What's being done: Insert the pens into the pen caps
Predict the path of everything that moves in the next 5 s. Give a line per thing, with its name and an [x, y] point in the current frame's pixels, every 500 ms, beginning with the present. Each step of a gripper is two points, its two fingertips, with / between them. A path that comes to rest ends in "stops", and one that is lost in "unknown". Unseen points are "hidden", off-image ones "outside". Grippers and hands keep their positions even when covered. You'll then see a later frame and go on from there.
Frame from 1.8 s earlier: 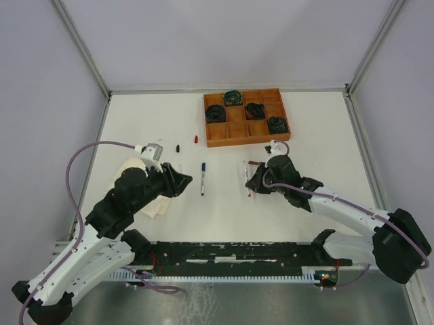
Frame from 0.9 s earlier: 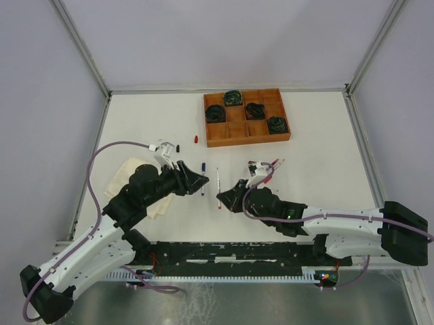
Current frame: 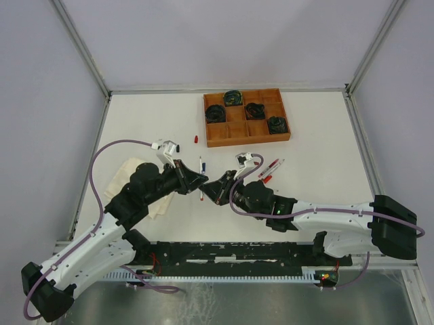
white marker with red end: [201, 178] [198, 179] [195, 181] [188, 180] [182, 179] stops
robot's left gripper: [206, 177]/[207, 178] [205, 180]/[206, 180] [199, 180]/[200, 181] [189, 178]/[190, 178] stops
robot's right gripper: [201, 185]/[202, 185] [205, 190]/[209, 188] [245, 189]/[253, 188] [272, 183]/[282, 184] [268, 175]/[278, 176] [267, 174]/[276, 175] [268, 176]/[277, 177] [271, 179]/[279, 179] [271, 181]/[281, 182] stops

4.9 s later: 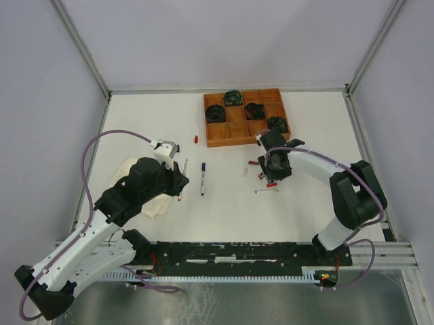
white marker with red end: [182, 179] [182, 179] [182, 179] [182, 179] [182, 179] [182, 179] [171, 175] stops
large red marker cap: [272, 185] hidden hidden hidden hidden [265, 181] hidden [238, 209] hidden hidden hidden
robot's left gripper: [186, 179]/[187, 179] [186, 179]/[187, 179] [186, 179]/[187, 179] [186, 179]/[187, 179] [186, 179]/[187, 179] [186, 179]/[187, 179] [173, 173]/[174, 173] stops
robot's right gripper: [270, 183]/[280, 179] [267, 184]/[275, 179] [268, 186]/[275, 181] [264, 183]/[272, 179] [264, 184]/[269, 180] [265, 181]/[267, 180] [239, 193]/[240, 192] [237, 209]/[239, 204] [232, 209]/[239, 199] [224, 224]/[237, 216] [222, 220]/[238, 212]

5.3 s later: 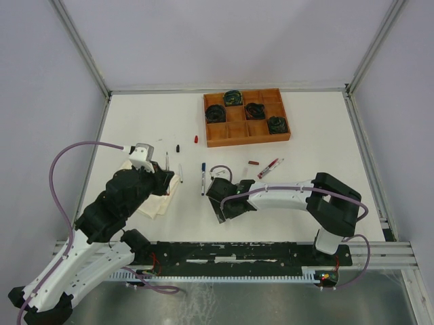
white marker with red end: [168, 173] [168, 173] [168, 173] [168, 173] [168, 173] [174, 175] [180, 177] stops
large red marker cap: hidden hidden hidden hidden [230, 201] hidden hidden [250, 208] stops
robot's left gripper: [171, 171]/[172, 172] [171, 171]/[172, 172] [171, 171]/[173, 172] [171, 171]/[173, 172] [171, 171]/[173, 172] [172, 172]/[173, 172] [185, 176]/[186, 176] stops
robot's right gripper: [223, 217]/[239, 210] [225, 214]/[241, 207] [225, 209]/[240, 202] [225, 202]/[235, 198] [228, 199]/[233, 198] [231, 198]/[231, 198] [244, 197]/[244, 197] [252, 205]/[252, 205] [249, 207]/[252, 205] stops

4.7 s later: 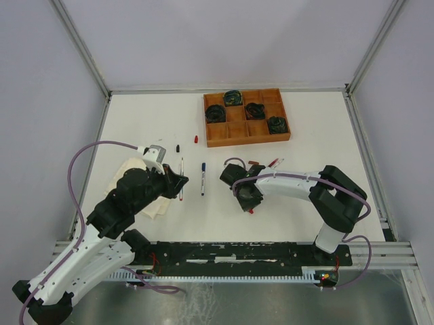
white marker with red end: [182, 179] [183, 179] [188, 179] [202, 184] [220, 202] [224, 202] stops
large red marker cap: [250, 210] [252, 208] hidden [248, 183] [248, 173] [241, 169] [236, 172] [235, 172] [234, 173] [232, 176] [231, 177]
robot's left gripper: [186, 177]/[187, 178] [186, 177]/[187, 177] [193, 179]/[194, 179] [207, 183]/[208, 184] [225, 202]/[226, 203] [228, 202]/[229, 202] stops
robot's right gripper: [248, 210]/[251, 208] [249, 209]/[251, 208] [248, 195]/[250, 195] [247, 182]/[248, 182] [247, 172]/[248, 172] [240, 168]/[240, 168] [235, 172]/[235, 172] [234, 172]/[234, 172] [234, 173]/[234, 173] [231, 176]/[232, 176] [230, 177]/[230, 177]

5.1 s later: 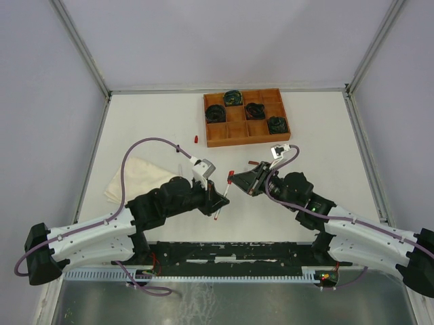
white marker with red end: [223, 198] [222, 195] [223, 188] [226, 190] [229, 191] [230, 189] [230, 187] [227, 187] [224, 188] [225, 178] [222, 181]
large red marker cap: [231, 177] [227, 177] [226, 170] [230, 172] [233, 173] [233, 172] [233, 170] [230, 171] [227, 172] [227, 160] [225, 163]
robot's left gripper: [227, 198]/[228, 199] [227, 193]/[228, 194] [228, 186]/[229, 187] [230, 186]/[231, 187] [237, 194]/[238, 195] [238, 194]/[239, 194] [237, 187]/[238, 187] [232, 186]/[233, 186] [229, 187]/[230, 188] [232, 176]/[233, 176] [226, 179]/[227, 179]
robot's right gripper: [230, 177]/[230, 177] [225, 179]/[226, 179] [223, 181]/[227, 180] [240, 165]/[248, 163] [231, 165]/[239, 164] [228, 169]/[230, 169] [226, 164]/[227, 164] [218, 166]/[219, 165] [217, 166]/[219, 165] [223, 167]/[230, 163] [248, 185]/[256, 183]

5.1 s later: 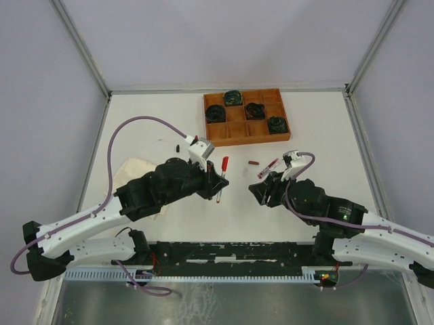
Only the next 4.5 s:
thin white pen: [272, 169] [272, 169] [272, 169] [272, 169] [272, 169] [272, 169] [272, 169] [271, 169] [268, 166] [265, 163]
robot's left gripper: [226, 180]/[227, 180] [221, 179]/[222, 180] [214, 180]/[215, 180] [214, 180]/[216, 180] [209, 179]/[217, 178] [215, 161]/[223, 161] [197, 168]/[205, 170] [181, 175]/[189, 177] stops
robot's right gripper: [249, 186]/[258, 184] [254, 193]/[264, 192] [256, 196]/[266, 196] [256, 199]/[266, 199] [256, 199]/[266, 200] [259, 196]/[269, 196] [270, 180]/[280, 181] [273, 170]/[280, 173] [270, 166]/[275, 168] [268, 162]/[272, 165]

